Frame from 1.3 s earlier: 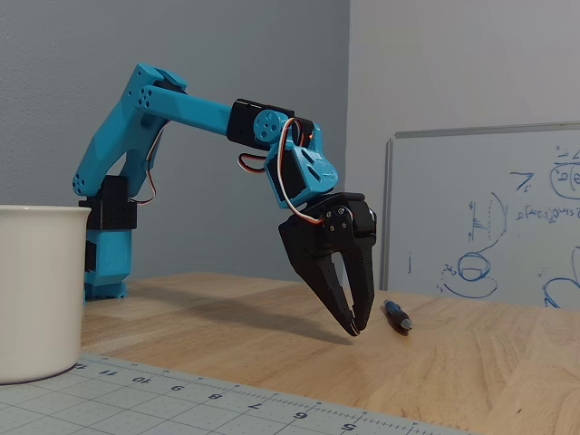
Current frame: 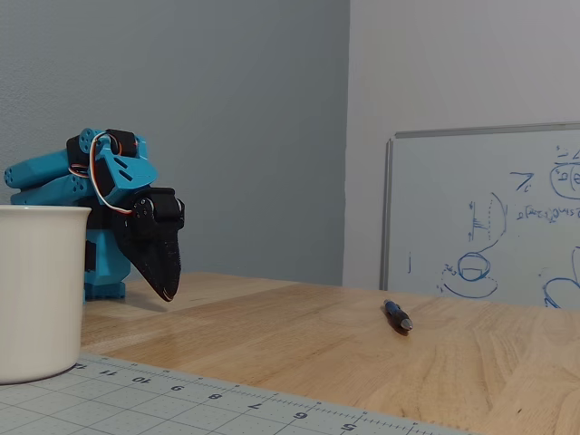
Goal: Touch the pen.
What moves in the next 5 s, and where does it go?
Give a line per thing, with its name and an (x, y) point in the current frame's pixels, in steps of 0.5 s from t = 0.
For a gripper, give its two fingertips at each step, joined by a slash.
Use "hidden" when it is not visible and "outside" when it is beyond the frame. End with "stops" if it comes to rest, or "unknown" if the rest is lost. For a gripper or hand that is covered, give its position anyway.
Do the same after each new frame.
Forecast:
gripper: (172, 300)/(172, 300) (189, 272)/(189, 272) (286, 237)/(286, 237) (360, 281)/(360, 281) (400, 286)/(401, 286) (403, 309)/(403, 309) (402, 310)/(403, 310) (403, 310)/(403, 310) (400, 319)/(400, 319) stops

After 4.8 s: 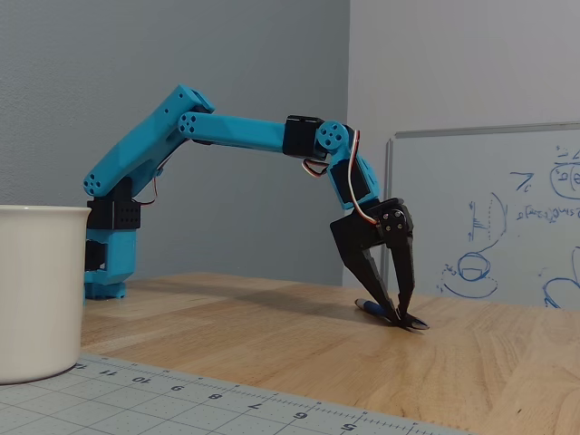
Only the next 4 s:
blue and black pen: (391, 314) (391, 313) (391, 313) (391, 313) (391, 313) (391, 313) (391, 313) (399, 310) (402, 311)
gripper: (400, 318)/(401, 318) (401, 317)/(402, 317) (411, 306)/(411, 306) (422, 291)/(422, 291) (418, 302)/(419, 302) (418, 303)/(418, 303) (418, 304)/(418, 304) (414, 314)/(414, 314) (416, 312)/(416, 312)

